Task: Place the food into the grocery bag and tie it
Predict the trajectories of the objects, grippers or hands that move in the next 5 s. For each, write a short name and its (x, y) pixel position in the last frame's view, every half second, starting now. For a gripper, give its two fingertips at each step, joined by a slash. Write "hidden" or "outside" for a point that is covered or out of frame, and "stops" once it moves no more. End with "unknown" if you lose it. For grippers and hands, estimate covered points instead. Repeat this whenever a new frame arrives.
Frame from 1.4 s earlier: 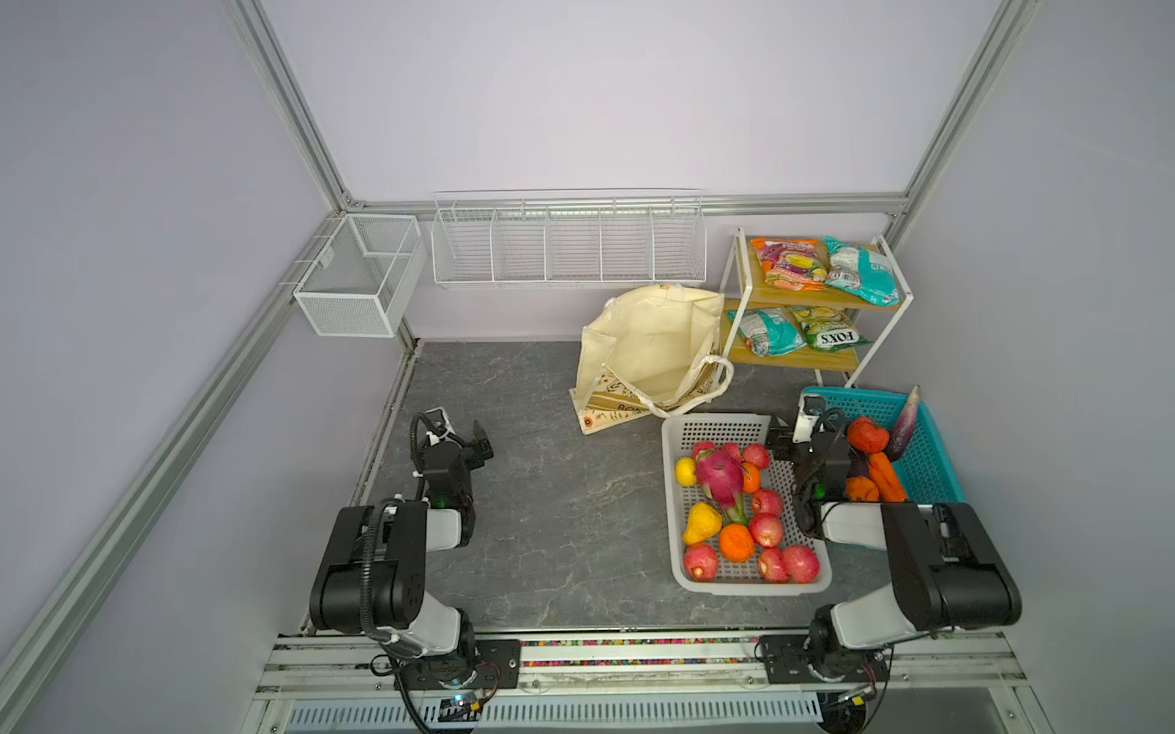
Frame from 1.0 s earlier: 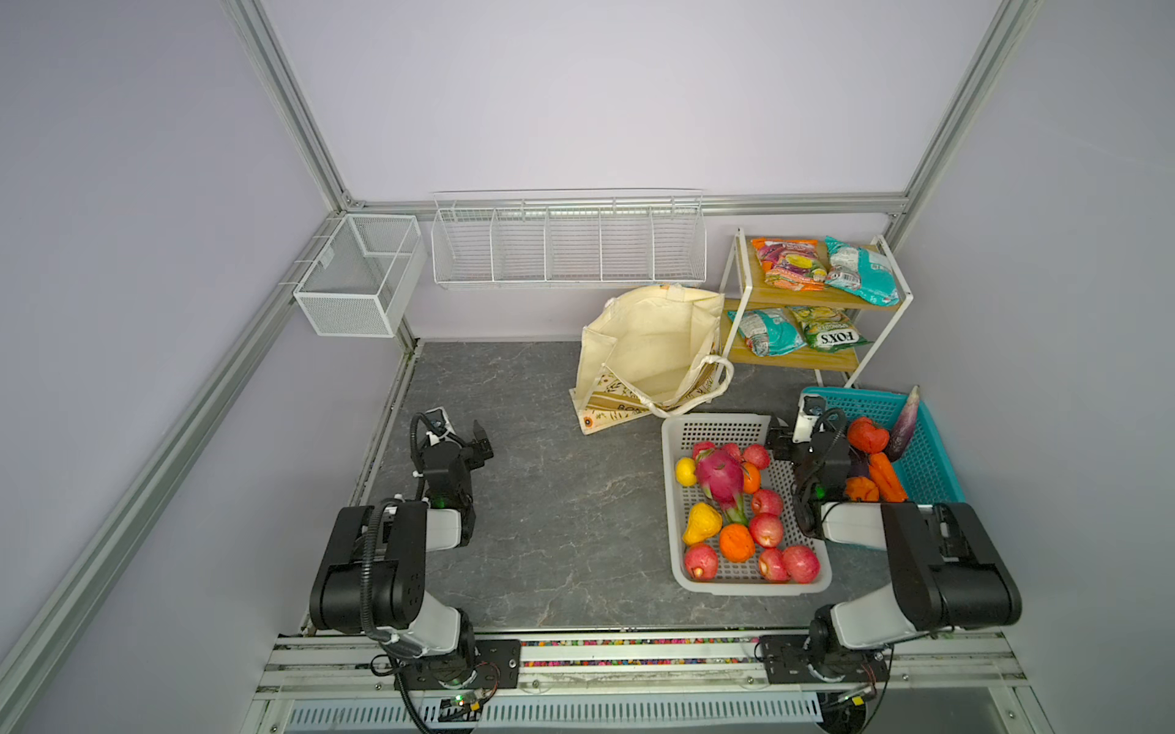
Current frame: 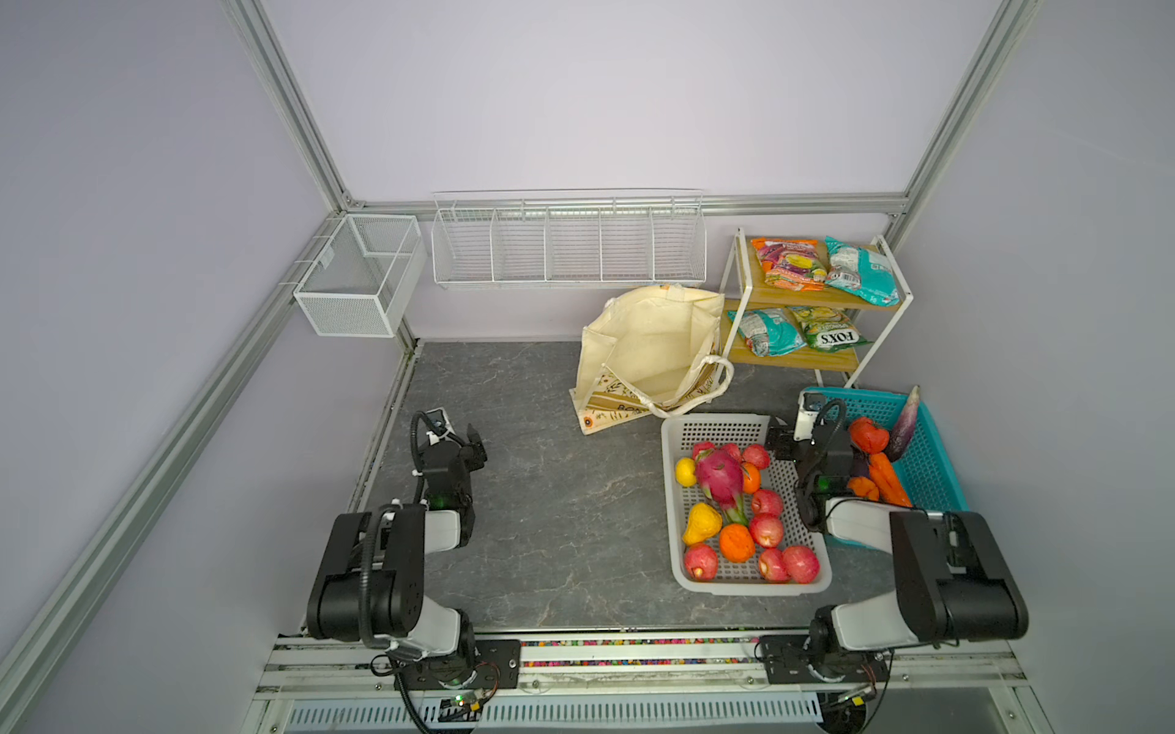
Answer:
cream grocery bag: (648, 356) (648, 356) (648, 356) (648, 356) (642, 359) (606, 384) (567, 445) (585, 458) (602, 471) (606, 472) (581, 472)
robot's left gripper: (436, 435)/(471, 426) (377, 399)/(424, 376) (430, 479)/(472, 458) (491, 451)/(528, 432) (501, 420)/(530, 405) (454, 442)/(491, 424) (436, 475)/(487, 452) (492, 458)/(538, 439) (536, 447)/(571, 434) (558, 437)/(563, 435) (501, 448)/(503, 448)
robot's right gripper: (770, 415)/(813, 417) (797, 380)/(838, 404) (730, 428)/(767, 450) (659, 400)/(697, 423) (649, 383)/(669, 400) (620, 384)/(621, 385) (607, 447)/(609, 447) (636, 465)/(639, 465) (649, 467)/(657, 466) (642, 453)/(669, 449) (675, 454)/(676, 454)

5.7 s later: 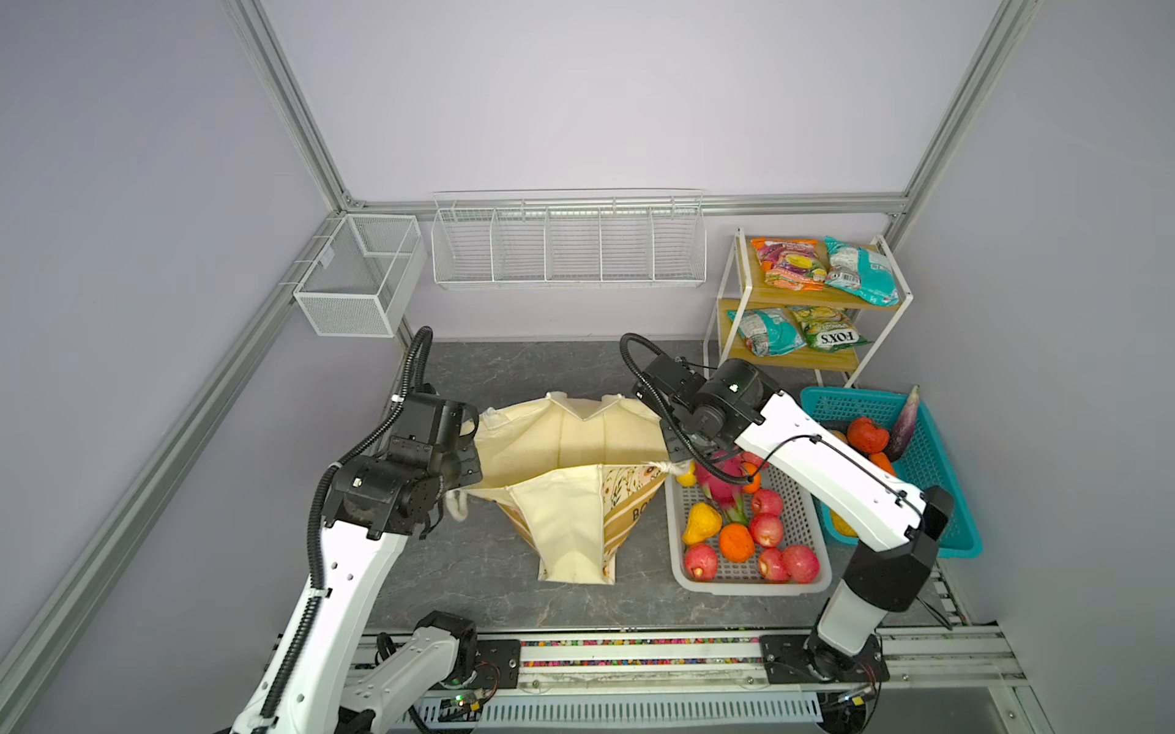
robot's left gripper: (452, 458)/(454, 458) (505, 466)/(523, 459) (505, 463)/(519, 457) (505, 459)/(506, 459) (497, 473)/(499, 473) stops
robot's right gripper: (694, 437)/(696, 437) (649, 462)/(671, 455) (648, 465)/(677, 457) (660, 463)/(664, 463) (641, 456)/(654, 452) (688, 421)/(732, 411) (756, 464)/(806, 456) (735, 494)/(783, 481) (772, 512)/(828, 520) (789, 521)/(847, 549) (782, 535)/(838, 565)

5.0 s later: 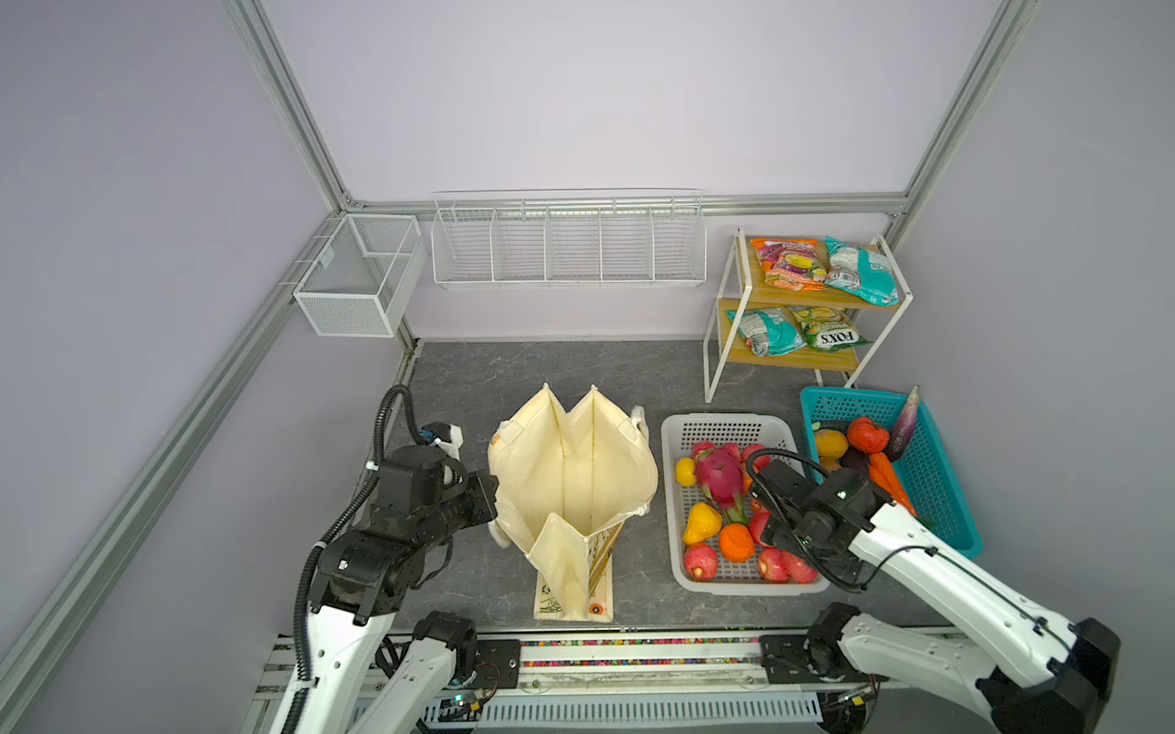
red apple: (801, 563) (801, 563) (801, 565) (799, 565) (798, 559) (772, 509) (678, 417) hidden (582, 498) (595, 510) hidden
robot's right gripper: (782, 536)/(837, 565) (779, 538)/(821, 560) (785, 547)/(823, 568) (785, 548)/(822, 569) (788, 549)/(820, 568) (779, 491)/(810, 509) (625, 410)/(657, 410) (547, 473)/(576, 464) (561, 493)/(587, 486) (580, 508)/(606, 500) (570, 512)/(611, 498)

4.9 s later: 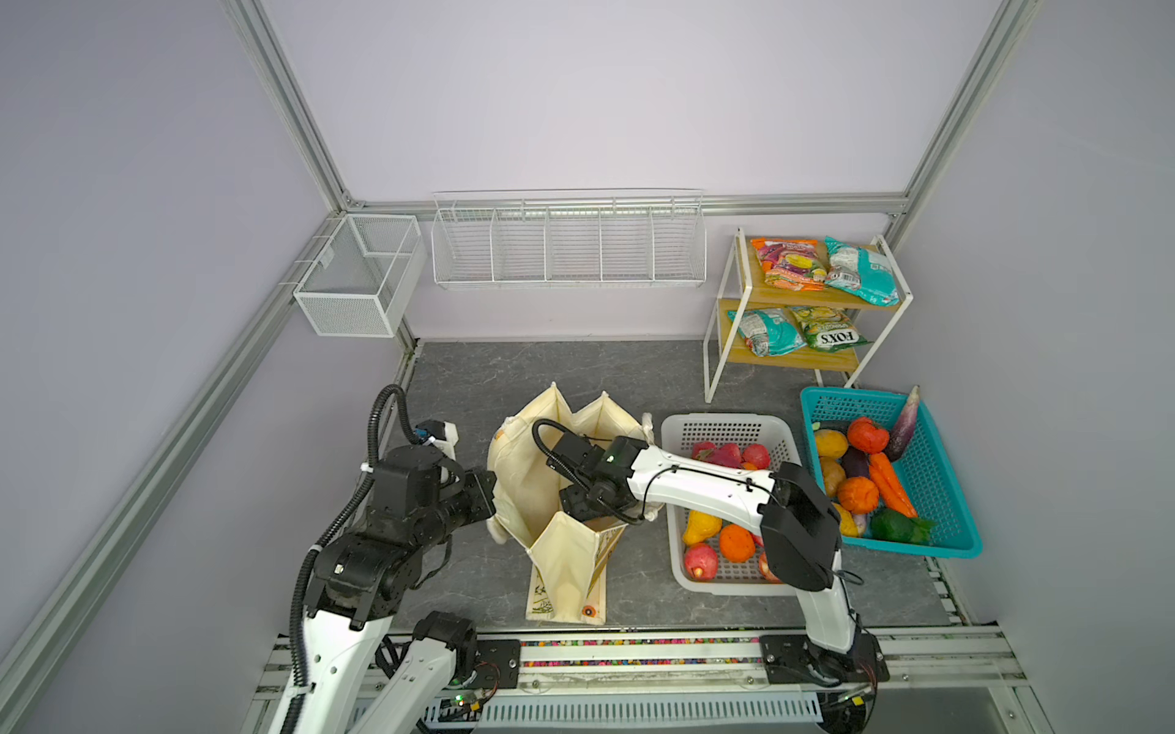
red apple: (766, 530) (766, 530) (766, 530) (766, 530) (766, 530) (766, 530) (765, 531) (764, 532) (764, 532) (767, 504) (770, 473)
robot's right gripper: (572, 513)/(610, 500) (552, 493)/(597, 470) (572, 435)/(624, 411) (698, 443)/(756, 436) (737, 502)/(788, 516) (746, 513)/(792, 534) (744, 514)/(787, 536) (748, 514)/(786, 536) (751, 518)/(781, 535) (759, 504)/(787, 521) (776, 450)/(804, 469)

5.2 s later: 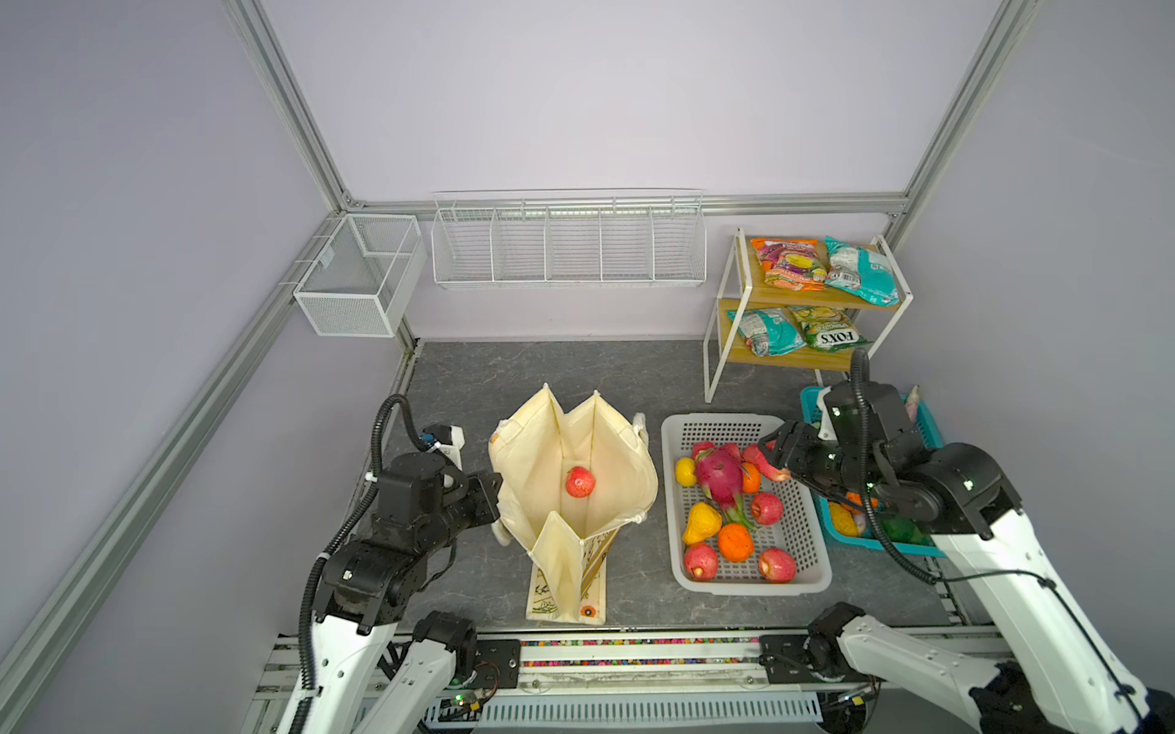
red apple: (771, 461) (683, 449) (592, 472) (562, 503) (570, 514) hidden hidden (575, 531) stops
robot's right gripper: (761, 444)/(790, 461) (677, 428)/(706, 434) (565, 470)/(597, 462) (541, 505)/(570, 495) (547, 524)/(575, 513) (561, 534)/(591, 522) (557, 536)/(600, 519) (550, 506)/(592, 489) (612, 429)/(661, 415) (708, 474)/(756, 472) (718, 509)/(764, 512)

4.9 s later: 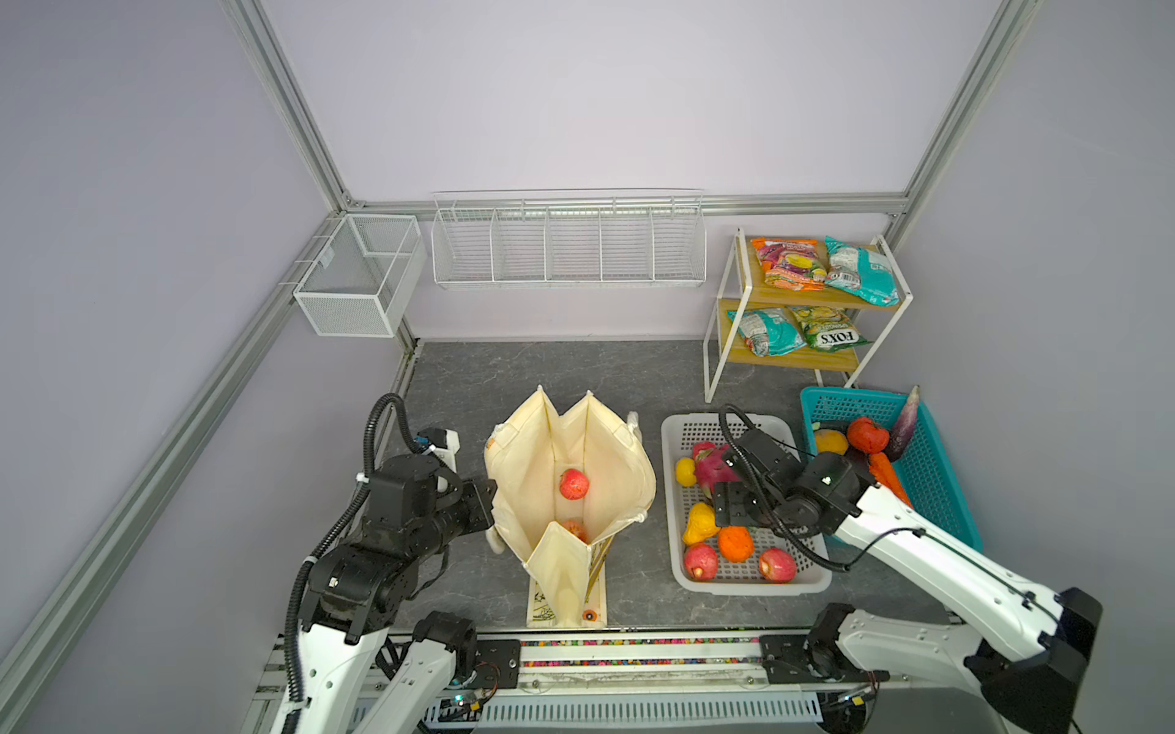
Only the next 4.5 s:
orange: (736, 541) (736, 541) (736, 541) (734, 541) (733, 540) (734, 541) (734, 545) (734, 527) (727, 461) (579, 455)
robot's right gripper: (717, 507)/(764, 508) (715, 524)/(760, 527) (716, 532)/(760, 536) (714, 533)/(758, 538) (711, 531)/(756, 537) (718, 538)/(753, 542) (717, 541)/(756, 547) (722, 544)/(753, 548) (713, 465)/(745, 468) (559, 460)/(591, 452)

